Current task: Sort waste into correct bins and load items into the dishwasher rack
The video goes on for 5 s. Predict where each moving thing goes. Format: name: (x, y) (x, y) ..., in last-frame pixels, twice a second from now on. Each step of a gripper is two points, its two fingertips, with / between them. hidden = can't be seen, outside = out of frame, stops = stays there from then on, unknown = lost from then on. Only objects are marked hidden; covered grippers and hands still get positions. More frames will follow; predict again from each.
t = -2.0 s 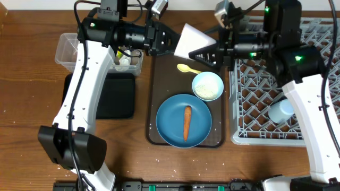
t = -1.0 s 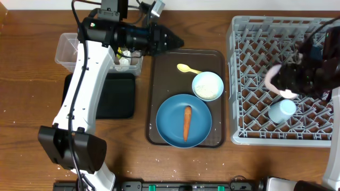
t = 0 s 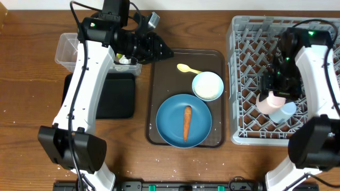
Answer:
pink cup: (270, 102) (268, 105) (266, 107) (263, 109) stops
carrot: (187, 123) (187, 123) (187, 123) (187, 123) (187, 123) (187, 123) (187, 123) (188, 122) (188, 122) (187, 122) (149, 99)
robot's left gripper: (166, 56)/(172, 54) (166, 56)/(171, 55) (166, 56)/(171, 55) (165, 56)/(171, 55) (134, 74)/(142, 74) (166, 106)/(176, 108) (175, 118)/(186, 122) (176, 116)/(190, 120) (181, 116)/(196, 121) (186, 119)/(190, 120) (151, 91)/(156, 91)
robot's right gripper: (262, 100)/(279, 103) (260, 103)/(277, 105) (256, 101)/(282, 105) (256, 73)/(277, 75) (214, 76)/(234, 73) (230, 66)/(258, 66) (241, 67)/(269, 69) stops

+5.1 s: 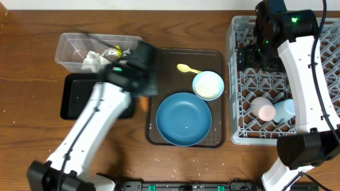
carrot: (143, 95) (104, 92) (93, 97) stops
small light blue bowl: (208, 86) (208, 86) (208, 86) (208, 86) (208, 86) (208, 86) (207, 85) (206, 86) (206, 86) (197, 86) (157, 85)
white rice: (206, 90) (206, 90) (206, 90) (206, 90) (206, 90) hidden (206, 89) (205, 89) (204, 89) (196, 89) (155, 89)
robot's left gripper: (138, 87)/(143, 86) (89, 90)/(93, 87) (83, 97)/(94, 89) (128, 80)/(142, 80) (192, 93)/(202, 104) (206, 87)/(217, 102) (210, 95)/(218, 109) (214, 92)/(219, 101) (214, 95)/(217, 100) (216, 96)/(216, 97) (205, 77)/(206, 78)
robot's right gripper: (241, 68)/(269, 69) (241, 68)/(269, 69) (241, 68)/(269, 70) (240, 67)/(269, 68) (255, 57)/(284, 63) (279, 55)/(308, 64) (278, 58)/(308, 67) (278, 59)/(307, 68) stops

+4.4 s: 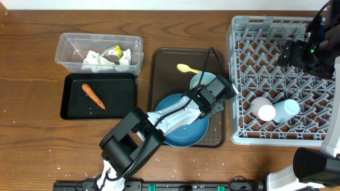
small light blue bowl: (205, 86) (165, 85) (125, 84) (101, 82) (101, 81) (101, 79) (105, 83) (105, 84) (111, 78) (125, 62) (147, 69)
white rice: (204, 89) (163, 89) (122, 88) (99, 89) (102, 93) (105, 96) (110, 99) (109, 98) (108, 97) stops
robot's left gripper: (215, 97)/(215, 98) (209, 83)/(210, 84) (156, 73)/(156, 73) (105, 79)/(106, 78) (110, 73)/(110, 73) (97, 70)/(97, 70) (100, 73)/(100, 73) (97, 73)/(97, 73) (97, 73)/(97, 73) (132, 58)/(132, 58) (171, 72)/(171, 72)

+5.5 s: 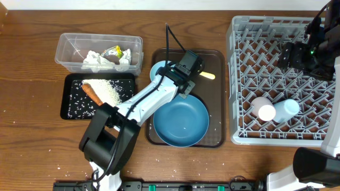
small light blue bowl: (165, 75) (168, 77) (170, 79) (171, 79) (171, 79) (171, 71) (172, 63) stops
blue plate: (181, 120) (181, 120) (181, 120) (181, 120) (175, 119) (177, 106) (197, 82) (264, 49) (322, 27) (320, 31) (318, 35)
robot's left gripper: (178, 82)/(179, 82) (173, 78)/(182, 84) (122, 77)/(139, 78) (82, 84)/(103, 77) (85, 87)/(105, 79) (84, 87)/(107, 78) stops
robot's right gripper: (278, 64)/(307, 72) (268, 63)/(298, 69) (207, 65)/(233, 61) (185, 97)/(200, 93) (192, 106)/(198, 104) (195, 104)/(195, 104) (223, 77)/(223, 77) (335, 47)/(335, 47) outside outside (333, 36)/(333, 36)

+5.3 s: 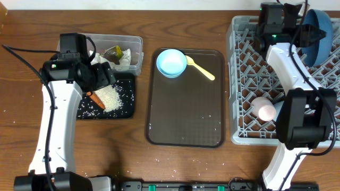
small light blue bowl: (172, 63) (172, 63) (172, 63) (172, 64) (176, 66) (178, 67) (178, 68) (194, 65) (233, 53) (273, 41) (274, 41)
robot's right gripper: (316, 34)/(327, 33) (283, 30)/(301, 26) (227, 36)/(249, 33) (179, 51)/(189, 52) (180, 64)/(186, 65) (186, 55)/(197, 56) (192, 71)/(193, 71) (202, 59)/(202, 59) (278, 34)/(278, 34) (279, 34)/(279, 34) (275, 36)/(275, 36)

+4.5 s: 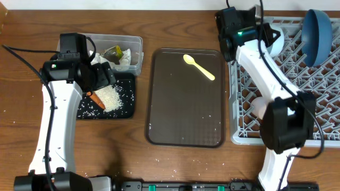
small light blue bowl: (273, 41) (274, 41) (276, 42) (277, 42) (281, 46) (284, 48) (277, 51) (265, 56) hidden (262, 57) (262, 57)
robot's right gripper: (279, 34)/(279, 34) (275, 36)/(275, 36) (271, 38)/(271, 38) (283, 35)/(283, 35) (284, 40)/(284, 40) (292, 41)/(292, 41) (283, 42)/(283, 42) (258, 47)/(279, 35) (226, 36)/(254, 24) (183, 43)/(200, 33) (185, 66)/(194, 60)

